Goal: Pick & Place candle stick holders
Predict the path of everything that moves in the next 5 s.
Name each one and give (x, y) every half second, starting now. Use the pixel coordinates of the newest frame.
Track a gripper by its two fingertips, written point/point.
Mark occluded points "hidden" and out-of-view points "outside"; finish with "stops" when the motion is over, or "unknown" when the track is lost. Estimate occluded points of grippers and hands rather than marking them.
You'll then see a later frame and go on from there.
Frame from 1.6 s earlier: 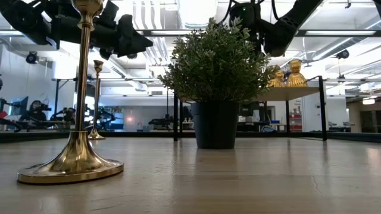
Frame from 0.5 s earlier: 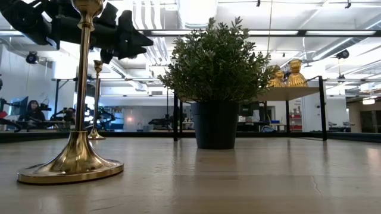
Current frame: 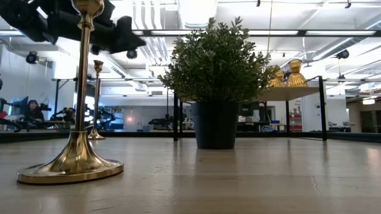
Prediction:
brass candlestick holder: (96, 101) (96, 101) (96, 101) (96, 101) (96, 101) (96, 101) (100, 94) (122, 61) (150, 41) (177, 21) (196, 9)
robot's left gripper: (140, 47)/(148, 43) (114, 46)/(125, 45) (93, 57)/(106, 55) (85, 75)/(98, 77) (89, 81)/(103, 84) (93, 88)/(106, 90) (110, 91)/(110, 91) (133, 54)/(133, 54) (161, 5)/(161, 5) outside outside
robot's right gripper: outside outside outside outside outside outside outside outside outside outside outside/(202, 3)

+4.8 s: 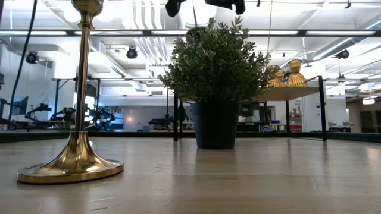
brass candlestick holder: (194, 9) (200, 8) (206, 8) (216, 9) (244, 17) (244, 38) (243, 56) (242, 59) (243, 54) (249, 28) (251, 12)
robot's left gripper: outside outside outside (201, 4)/outside (192, 15)/(199, 9) (189, 16)/(197, 11) (189, 17)/(197, 12) (189, 18)/(196, 13) (189, 19)/(196, 14) (203, 16)/(207, 9) (222, 10)/outside
robot's right gripper: outside/(205, 1) outside/(196, 2) (188, 1)/(188, 1) (207, 4)/(207, 4) (238, 15)/(238, 15) (242, 42)/(242, 42) (240, 54)/(241, 54) (241, 58)/(241, 58) (240, 54)/(240, 54) (241, 24)/(241, 24) outside

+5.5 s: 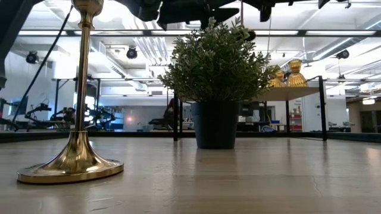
brass candlestick holder: (242, 10) (238, 10) (238, 10) (238, 10) (238, 10) (239, 11) (247, 19) (247, 38) (245, 57) (247, 62) (248, 63)
robot's left gripper: (238, 11)/outside (243, 10)/(242, 0) (242, 4)/(242, 4) (242, 6)/(242, 5) (242, 7)/(242, 6) (242, 11)/(242, 8) (228, 27)/(233, 18) (212, 15)/(219, 9) (197, 10)/(205, 5) (187, 2)/outside (185, 3)/outside
robot's right gripper: outside outside outside outside outside outside outside (241, 22)/(241, 22) (240, 43)/(240, 43) (243, 48)/(243, 48) (244, 51)/(244, 51)

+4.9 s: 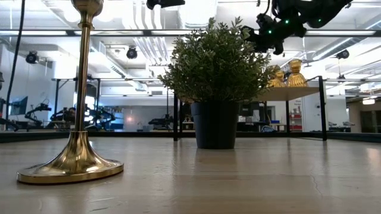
robot's left gripper: (185, 3)/outside (185, 3)/outside (185, 3)/outside (185, 3)/outside (185, 3)/outside (180, 4)/outside (151, 5)/outside (97, 18)/outside (71, 66)/(41, 41) (84, 67)/(39, 41) (112, 60)/(73, 36)
robot's right gripper: (244, 51)/(244, 51) (244, 51)/(244, 51) (244, 52)/(245, 53) (243, 51)/(248, 52) (249, 44)/(255, 47) (262, 12)/(262, 17) outside outside outside outside outside

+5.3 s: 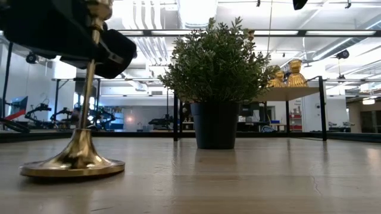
brass candlestick holder: (86, 87) hidden hidden (223, 2) (223, 4) (224, 4) (226, 3) (232, 3) (238, 4) (255, 12) (250, 44)
robot's left gripper: (103, 57)/(101, 56) outside outside outside outside outside outside outside outside (190, 3)/outside (162, 22)/(170, 18)
robot's right gripper: outside outside outside outside outside outside outside outside outside (246, 13)/(247, 13) (244, 40)/(244, 40)

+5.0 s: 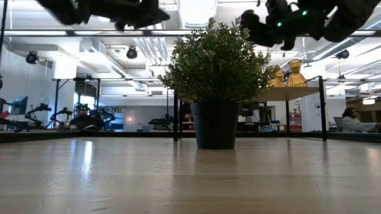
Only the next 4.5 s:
brass candlestick holder: (251, 43) (246, 60) (245, 62) stops
robot's left gripper: (163, 20)/(172, 16) (155, 44)/(163, 42) (144, 73)/(151, 74) (129, 97)/(134, 101) (124, 104)/(128, 109) stops
robot's right gripper: (245, 39)/(245, 39) (235, 58)/(235, 58) (233, 65)/(233, 65) (233, 69)/(233, 69) (233, 70)/(233, 70) (232, 72)/(233, 72) (230, 71)/(234, 71) (232, 64)/(239, 64) (247, 53)/(253, 54) (269, 23)/(268, 26)

